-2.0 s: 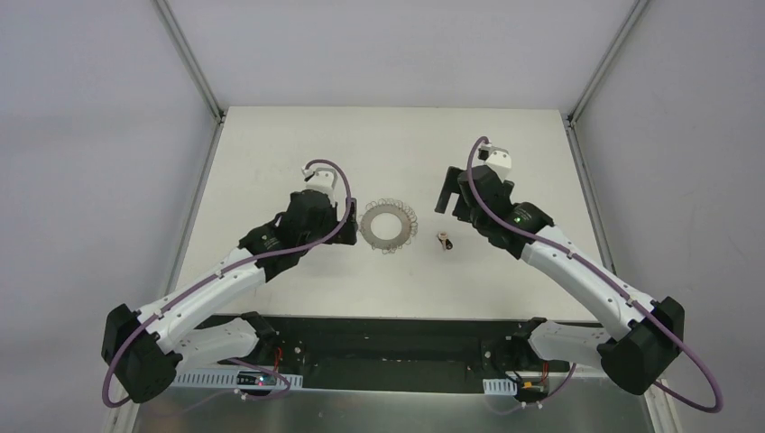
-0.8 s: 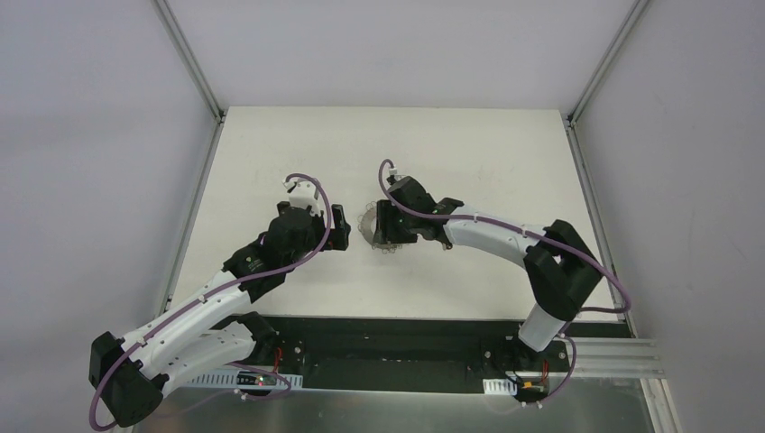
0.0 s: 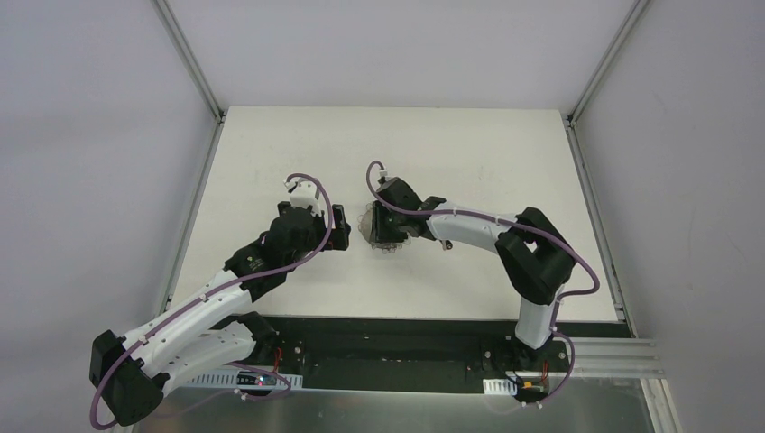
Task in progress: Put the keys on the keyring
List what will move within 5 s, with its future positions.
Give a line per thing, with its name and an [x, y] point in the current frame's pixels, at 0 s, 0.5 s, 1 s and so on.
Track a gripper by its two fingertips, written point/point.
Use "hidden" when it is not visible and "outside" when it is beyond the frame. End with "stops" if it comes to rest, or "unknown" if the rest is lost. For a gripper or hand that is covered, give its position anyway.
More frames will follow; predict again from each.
metal disc with keyrings: [387, 226] [387, 226] [386, 226] [389, 238] [390, 259] [391, 280] [390, 290] [384, 284] [379, 281] stops
robot's left gripper: [314, 222]/[349, 225] [312, 222]/[348, 225] [312, 222]/[348, 225] [315, 222]/[350, 225] [331, 223]/[363, 230] [358, 224]/[378, 239] [376, 247]/[378, 257] [381, 254]/[380, 266] [381, 258]/[380, 268] [381, 263]/[380, 266] [378, 266]/[378, 267]
robot's right gripper: [371, 240]/[380, 239] [373, 244]/[379, 243] [373, 243]/[373, 243] [386, 244]/[386, 244] [401, 243]/[401, 243] [400, 258]/[400, 257] [391, 263]/[391, 263] [387, 268]/[387, 268] [381, 263]/[381, 263] stops

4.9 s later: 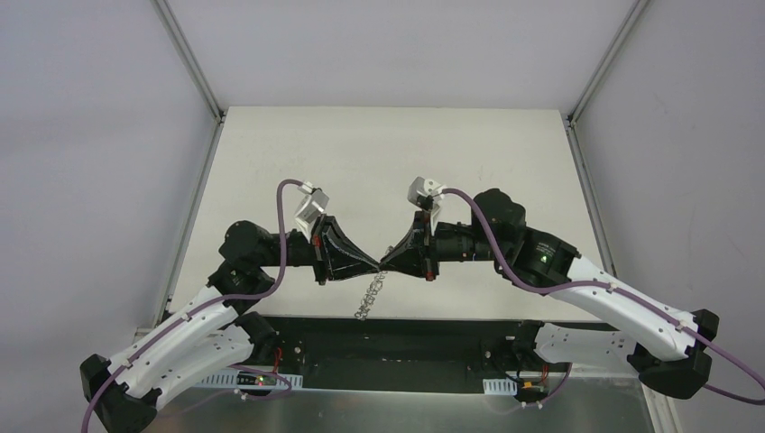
key with black head: hidden hidden hidden [445, 240] [445, 240] [445, 240] [445, 240] [445, 239] [445, 237] [439, 233] [424, 239]
robot's right gripper: [380, 263]/[380, 263] [380, 267]/[382, 257] [397, 234]/[409, 221] [434, 212]/[445, 214] [431, 224]/[442, 229] [436, 224]/[445, 230] [436, 228]/[442, 232] [439, 232]/[439, 233] [441, 231]/[441, 231] [441, 230]/[441, 230] [425, 230]/[426, 230]

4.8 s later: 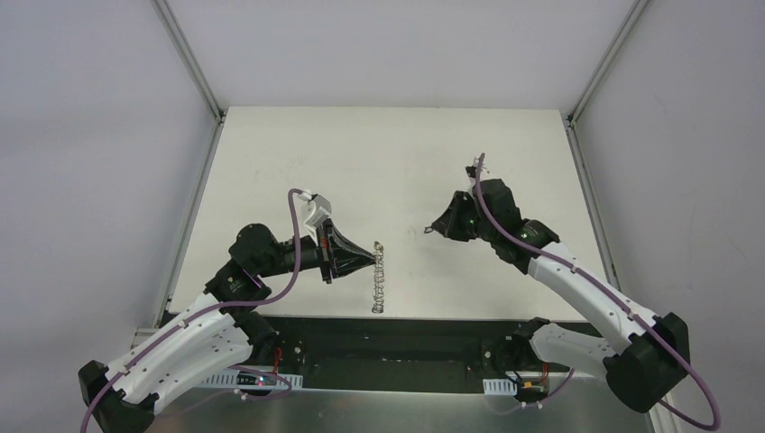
metal disc with keyrings: [379, 278] [376, 280] [375, 281] [377, 288] [377, 294] [376, 297] stops
key with black head: [432, 228] [411, 256] [397, 272] [393, 280] [390, 286] [385, 289] [384, 289] [383, 291] [380, 294] stops
robot's left gripper: [376, 256]/[376, 257] [372, 258]/[372, 259] [372, 258]/[372, 259] [375, 271]/[375, 272] [375, 277]/[375, 279] [375, 280]/[375, 282] stops
robot's right gripper: [433, 225]/[433, 225] [413, 246]/[413, 246] [400, 267]/[401, 267] [397, 274]/[398, 274] [392, 284]/[392, 284] [385, 284]/[385, 284] [381, 281]/[381, 281] [380, 283]/[380, 282] [379, 285]/[379, 285] [381, 287]/[381, 287] [382, 293]/[386, 282]

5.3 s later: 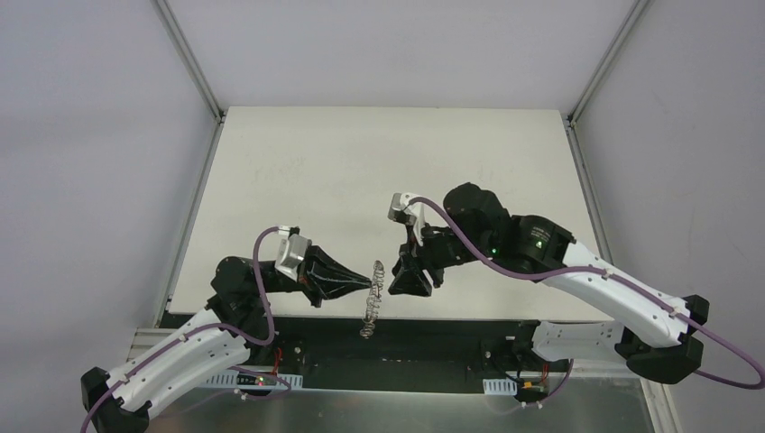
metal disc with keyrings: [373, 299] [375, 291] [377, 288] [377, 288] [380, 291] [387, 298] [389, 306] [386, 315] [380, 312] stops
key with black head: [377, 293] [379, 284] [383, 281] [382, 280] [387, 284] [396, 292] [400, 298] [398, 304] [391, 305] stops
robot's left gripper: [370, 281]/[370, 283] [371, 272]/[370, 273] [372, 267]/[372, 269] [374, 267]/[374, 268] [372, 266]/[372, 268] [376, 266]/[375, 271] [382, 267]/[382, 272] [383, 279]/[382, 284] [385, 286]/[384, 290] stops
robot's right gripper: [389, 289]/[392, 273] [388, 280]/[389, 261] [382, 277]/[382, 261] [378, 270]/[378, 264] [377, 269]/[377, 268] [384, 272]/[384, 271] [394, 292]/[394, 292] [392, 297]/[392, 296] [386, 295]/[386, 294] stops

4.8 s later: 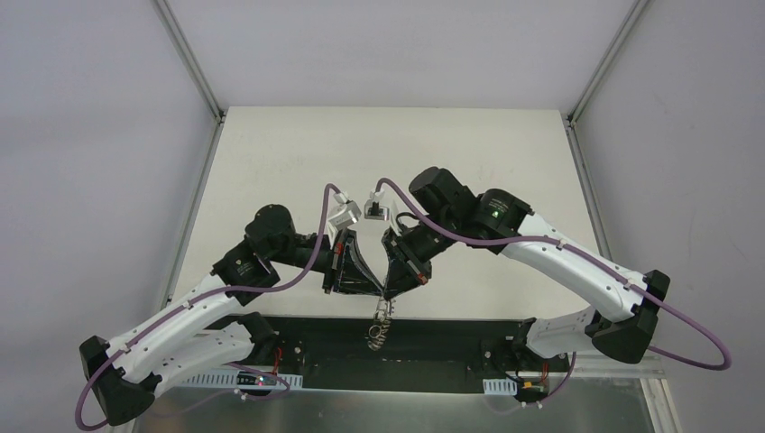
metal disc with keyrings: [382, 313] [381, 304] [381, 299] [377, 296] [370, 294] [364, 292] stops
key with black head: [391, 305] [392, 296] [391, 290] [391, 287] [382, 284] [374, 281] [370, 279] stops
robot's left gripper: [383, 291]/[383, 292] [383, 282]/[383, 283] [383, 274]/[383, 275] [379, 273]/[379, 274] [370, 271]/[369, 273] [359, 268]/[359, 270] [355, 269]/[354, 271] stops
robot's right gripper: [385, 295]/[385, 295] [389, 288]/[391, 278] [400, 275]/[403, 263] [398, 280]/[398, 267] [391, 278]/[390, 268] [377, 272]/[376, 262] [367, 272]/[366, 263] [365, 268]/[365, 267] [368, 273]/[368, 272] [364, 278]/[363, 273] [367, 280]/[366, 272]

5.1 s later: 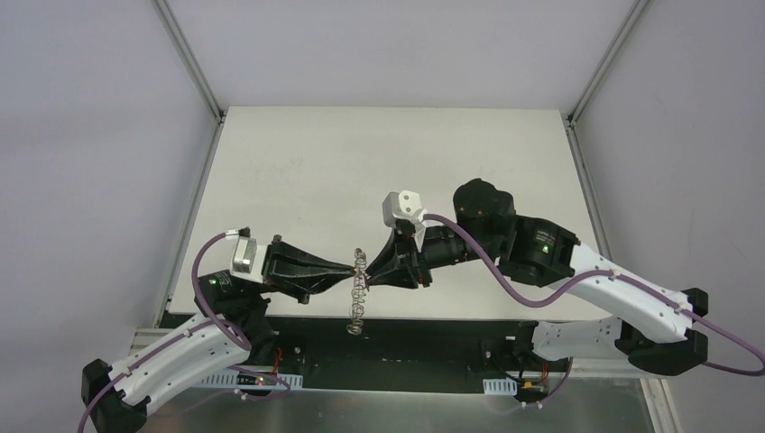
metal disc with keyrings: [359, 292] [359, 291] [359, 292] [359, 291] [379, 298] [381, 304] [373, 319] [371, 317] [372, 315] [372, 307] [373, 298]
key with black head: [367, 283] [363, 281] [365, 283] [368, 282] [391, 293] [398, 301] [392, 310] [390, 309] [391, 309] [386, 302] [378, 288]
robot's left gripper: [352, 268]/[352, 270] [352, 268]/[352, 270] [352, 268]/[352, 270] [353, 268]/[352, 269] [357, 260]/[356, 264] [371, 276]/[371, 281] [374, 282]/[373, 289] [376, 286]/[375, 290] [377, 289]/[377, 290] [374, 282]/[374, 283] [373, 270]/[373, 272]
robot's right gripper: [366, 280]/[366, 272] [360, 280]/[360, 272] [359, 279]/[359, 272] [358, 273]/[358, 273] [379, 280]/[379, 280] [387, 290]/[387, 290] [379, 298]/[379, 298] [376, 296]/[376, 296] [378, 297]/[378, 297] [376, 291]/[377, 287] [384, 280]/[386, 267]

